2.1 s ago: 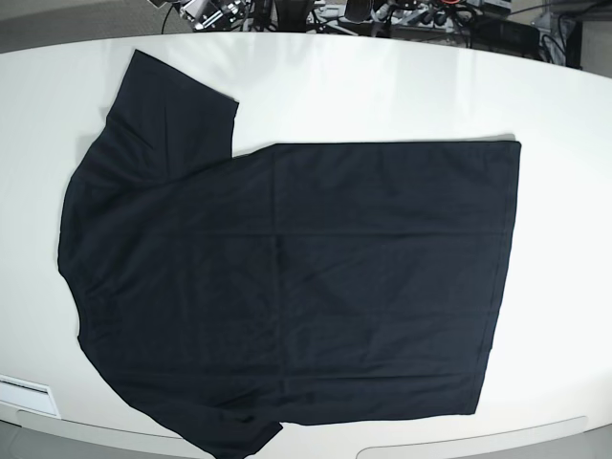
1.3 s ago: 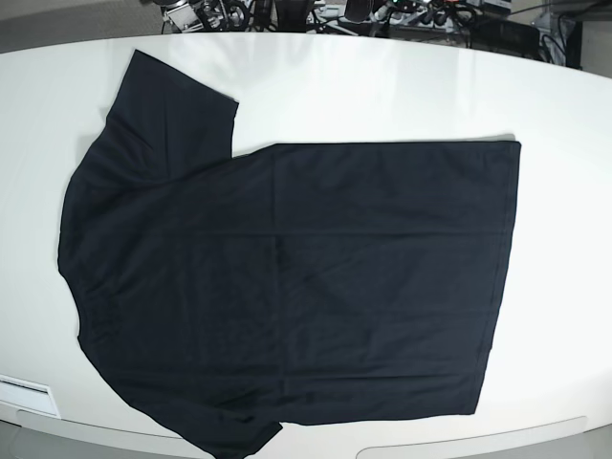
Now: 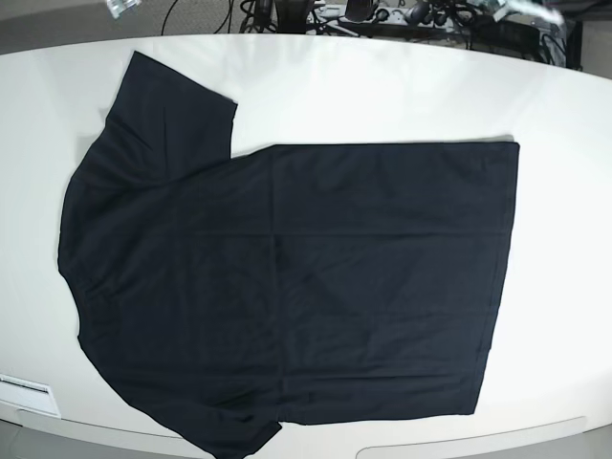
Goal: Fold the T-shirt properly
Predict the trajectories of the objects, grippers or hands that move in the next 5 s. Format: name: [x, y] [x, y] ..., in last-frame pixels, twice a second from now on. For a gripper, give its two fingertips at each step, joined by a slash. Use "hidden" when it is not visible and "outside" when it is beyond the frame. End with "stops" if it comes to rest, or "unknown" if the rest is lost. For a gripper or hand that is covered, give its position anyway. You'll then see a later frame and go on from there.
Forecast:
black T-shirt: [270, 265] [270, 265] [270, 265] [270, 265] [268, 262] [266, 256] [251, 191] [239, 192] [239, 217] stops
robot's left gripper: [488, 8]/[488, 7] [500, 104]/[500, 103] [500, 159]/[494, 121] [478, 149]/[478, 138] [478, 146]/[478, 144] [478, 130]/[478, 128] [486, 69]/[487, 67] [483, 101]/[484, 99] [461, 151]/[461, 149] [454, 180]/[453, 178] [459, 195]/[458, 193]
robot's right gripper: outside [126, 60]/[124, 61] [192, 79]/[191, 80] [189, 83]/[188, 84] [202, 79]/[176, 101] [145, 95]/[142, 97] [112, 12]/[109, 15] [84, 41]/[81, 44] [96, 141]/[93, 144] [104, 168]/[101, 170] [90, 177]/[87, 179]

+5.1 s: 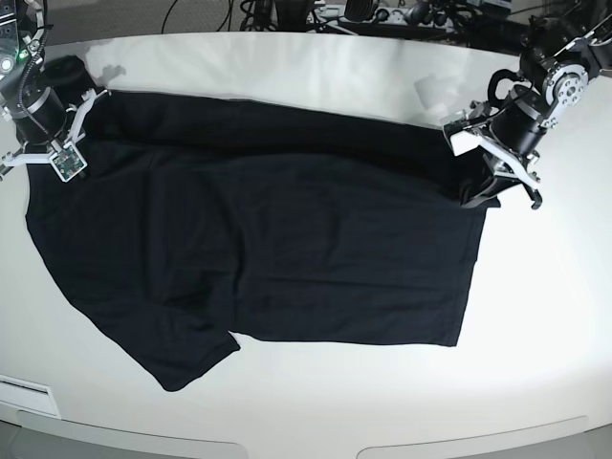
black T-shirt: [236, 220] [238, 223] [240, 223] [243, 199] [244, 161] [247, 156] stops
robot's left gripper: [457, 200]/[456, 198] [470, 222]/[465, 216] [434, 207]/[433, 206] [424, 137]/[423, 136] [431, 100]/[431, 100] [438, 107]/[438, 106] [487, 240]/[486, 239] [532, 267]/[517, 269] [468, 260]/[451, 262] [457, 253]/[456, 253] [452, 252]/[451, 252]
robot's right gripper: [90, 178]/[87, 181] [80, 209]/[65, 217] [107, 170]/[106, 170] [110, 118]/[109, 119] [91, 91]/[90, 92] [92, 97]/[86, 100] [78, 146]/[72, 150] [79, 145]/[73, 148] [80, 147]/[74, 150] [73, 213]/[50, 221] [52, 295]/[36, 287]

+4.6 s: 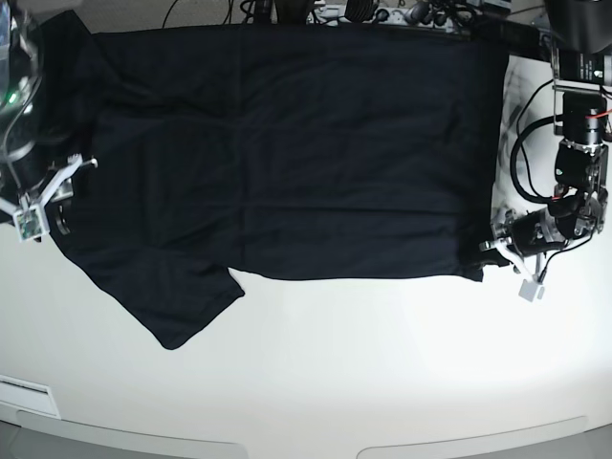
black T-shirt: [251, 155] [251, 155] [251, 155] [253, 154] [253, 151] [252, 137] [243, 119] [242, 109] [243, 103] stops
robot's left gripper: [457, 253]/[456, 253] [452, 252]/[451, 252] [452, 251]/[450, 251] [450, 259]/[449, 259] [443, 260]/[442, 259] [458, 264]/[458, 263] [460, 177]/[459, 176] [474, 175]/[474, 174] [482, 135]/[477, 126] [482, 140]/[471, 116] [480, 143]/[470, 119]
robot's right gripper: [75, 235]/[49, 243] [57, 295]/[44, 284] [118, 291]/[106, 282] [131, 302]/[129, 303] [107, 272]/[105, 273] [87, 246]/[85, 247] [91, 203]/[89, 205] [70, 206]/[69, 208] [82, 174]/[76, 181] [112, 203]/[93, 216] [127, 222]/[126, 222]

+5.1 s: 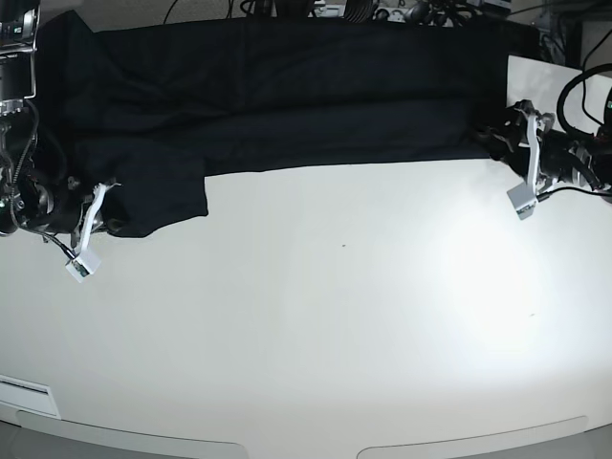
black T-shirt: [243, 101] [244, 99] [247, 98] [241, 98] [238, 98] [238, 98] [242, 124] [233, 146] [205, 163] [199, 166] [197, 167]
robot's left gripper: [479, 146]/[468, 122] [476, 158]/[464, 134] [475, 158]/[463, 134] [475, 159]/[463, 136] [478, 160]/[466, 136] [494, 186]/[478, 163] [523, 221]/[504, 200] [526, 218]/[507, 198] [493, 185]/[477, 166] [380, 128]/[380, 127] [352, 76]/[352, 75]
robot's right gripper: [133, 224]/[132, 224] [151, 161]/[150, 162] [140, 71]/[139, 72] [87, 72]/[87, 73] [121, 80]/[113, 105] [121, 130]/[120, 131] [143, 144]/[142, 145] [114, 226]/[113, 226] [100, 256]/[98, 255] [70, 306]/[69, 306] [51, 303]/[49, 304]

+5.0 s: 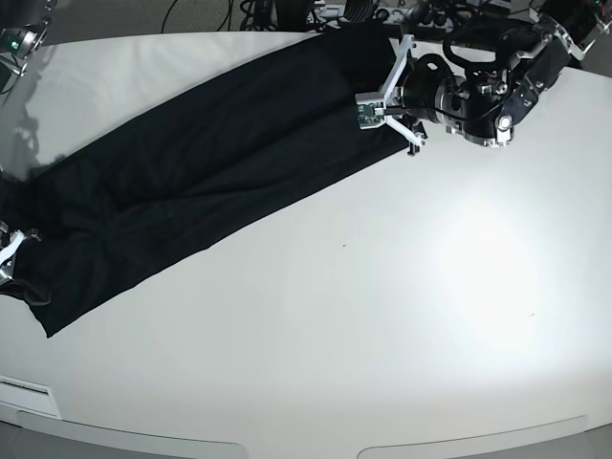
black T-shirt: [197, 167] [185, 186] [222, 232] [235, 231] stops
robot's left gripper: [352, 76]/[352, 75] [354, 122]/[354, 121] [422, 217]/[422, 217] [455, 294]/[455, 293] [524, 255]/[523, 255] [525, 237]/[498, 235] [483, 255]/[460, 259] [481, 256]/[459, 259] [498, 260]/[479, 264] [491, 241]/[473, 246] [455, 247]/[438, 252]
robot's right gripper: [51, 303]/[49, 304] [40, 309]/[38, 310] [37, 311]/[36, 311] [90, 274]/[89, 275] [98, 229]/[97, 230] [105, 212]/[104, 213] stops

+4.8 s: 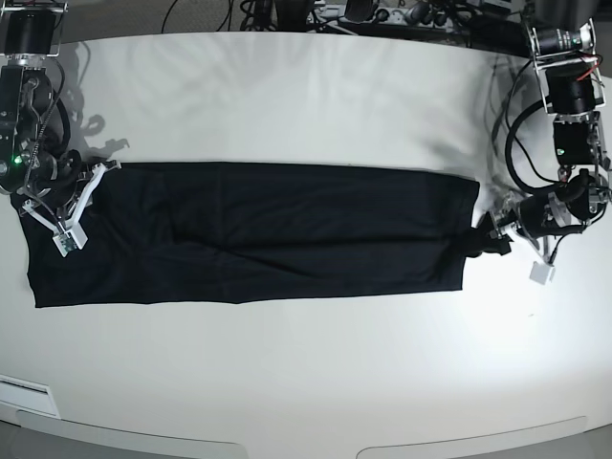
black T-shirt: [237, 232] [237, 232] [252, 231] [281, 229] [274, 233] [264, 237] [251, 236] [238, 235] [230, 233] [235, 231] [251, 233]
robot's left gripper: [471, 244]/[454, 249] [447, 249]/[431, 255] [446, 249]/[443, 250] [492, 247]/[490, 247] [473, 253]/[471, 252] [424, 275]/[422, 274] [351, 281]/[349, 280] [324, 278]/[313, 264] [357, 275]/[357, 274] [351, 245]/[351, 245] [402, 245]/[401, 244]
robot's right gripper: [105, 214]/[104, 215] [105, 214]/[104, 215] [121, 220]/[120, 221] [118, 259]/[116, 260] [135, 237]/[134, 238] [137, 234]/[136, 234] [138, 232]/[137, 232] [142, 230]/[140, 230] [143, 231]/[141, 232] [137, 274]/[124, 280] [67, 254]/[42, 247]

